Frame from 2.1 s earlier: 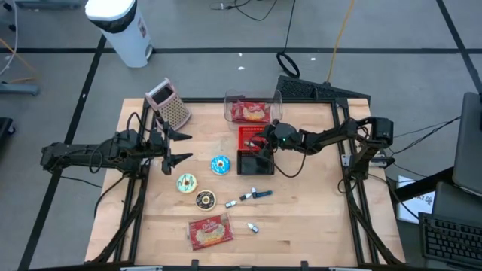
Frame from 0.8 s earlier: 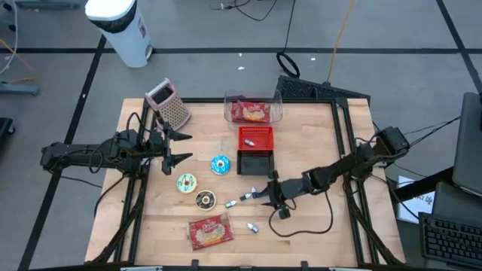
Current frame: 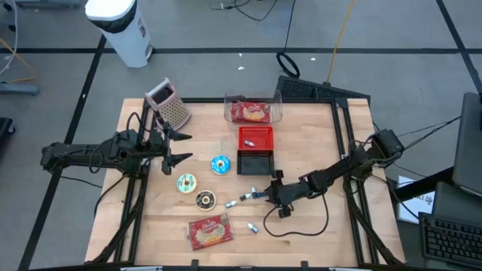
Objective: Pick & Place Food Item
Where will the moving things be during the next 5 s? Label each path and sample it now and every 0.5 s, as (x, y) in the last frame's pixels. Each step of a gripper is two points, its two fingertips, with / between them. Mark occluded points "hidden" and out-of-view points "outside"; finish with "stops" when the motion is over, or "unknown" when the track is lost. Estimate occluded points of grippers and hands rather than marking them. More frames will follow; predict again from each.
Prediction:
dark blue tube: (262, 194) (262, 195) (262, 195) (262, 195) (261, 195) (261, 194) (261, 192) (260, 187) (258, 176) (257, 164) (259, 151)
robot's right gripper: (266, 200)/(264, 192) (268, 197)/(267, 190) (268, 197)/(268, 194) (267, 197)/(267, 194) (264, 198)/(264, 194) (263, 198)/(263, 194) (265, 194)/(264, 190) (263, 190)/(263, 185) (261, 179)/(261, 175) (260, 168)/(260, 164) (261, 154)/(262, 150)

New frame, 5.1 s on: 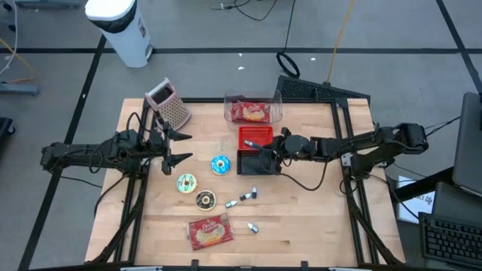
dark blue tube: (260, 148) (264, 139) (266, 139) (264, 139) (258, 144) stops
small silver bottle: (254, 192) (254, 192) (254, 192) (254, 192) (254, 192) (254, 192) (254, 192) (254, 192) (256, 195) (259, 198) (260, 199)
robot's right gripper: (261, 151)/(263, 147) (265, 143)/(267, 140) (265, 140)/(267, 137) (265, 141)/(266, 138) (264, 142)/(267, 137) (254, 156)/(255, 149) (255, 190)/(254, 181) (254, 210)/(253, 196) (252, 202)/(252, 190) (256, 206)/(255, 194) (257, 209)/(257, 197)

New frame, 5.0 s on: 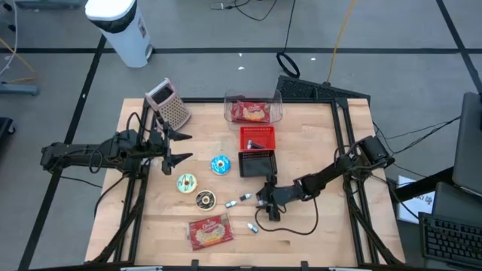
small silver bottle: (260, 199) (261, 202) (262, 202) (266, 201) (268, 200) hidden (284, 228) (284, 228) hidden hidden hidden
robot's right gripper: (257, 209)/(257, 197) (260, 210)/(258, 199) (260, 210)/(259, 200) (260, 210)/(258, 199) (263, 210)/(260, 198) (263, 209)/(261, 199) (284, 238)/(279, 228) (288, 253)/(283, 237) (285, 239)/(286, 224) (283, 233)/(285, 221) (281, 226)/(283, 222)

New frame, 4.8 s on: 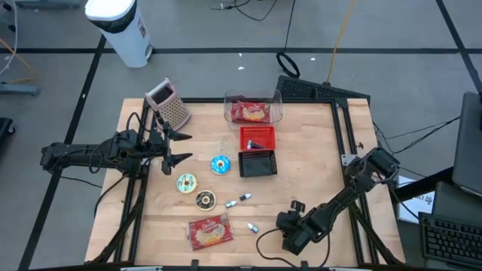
small silver bottle: hidden hidden hidden hidden (258, 171) (258, 142) (259, 139) stops
robot's right gripper: (282, 228)/(284, 221) (280, 224)/(281, 220) (266, 220)/(267, 216) (258, 203)/(259, 199) (254, 172)/(255, 168) (258, 139)/(259, 136) (263, 135)/(264, 133) (258, 137)/(260, 134) stops

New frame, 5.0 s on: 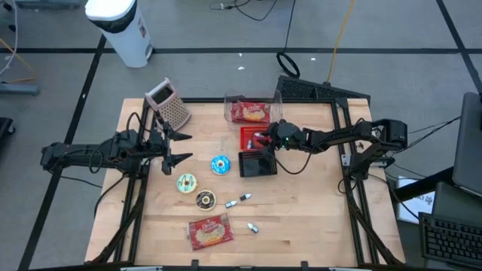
robot's right gripper: (257, 139)/(261, 134) (250, 139)/(254, 134) (251, 203)/(249, 194) (251, 235)/(251, 223) (250, 235)/(251, 224) (252, 229)/(253, 223) (252, 228)/(252, 224) (253, 226)/(253, 222) (258, 219)/(258, 215) (259, 221)/(259, 217) (252, 224)/(252, 221)

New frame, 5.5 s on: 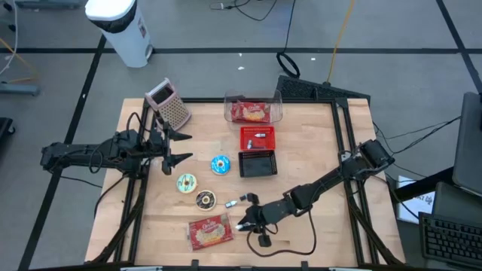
small silver bottle: (241, 227) (252, 207) (261, 188) (262, 169) (262, 151) (261, 136) (258, 137) (255, 138) stops
robot's right gripper: (239, 230)/(238, 226) (235, 226)/(234, 223) (266, 186)/(265, 183) (274, 162)/(275, 159) (260, 141)/(261, 139) (260, 137)/(261, 135) (258, 138)/(262, 133) (248, 156)/(250, 149) (251, 190)/(250, 182) (256, 204)/(253, 196) (256, 204)/(253, 195)

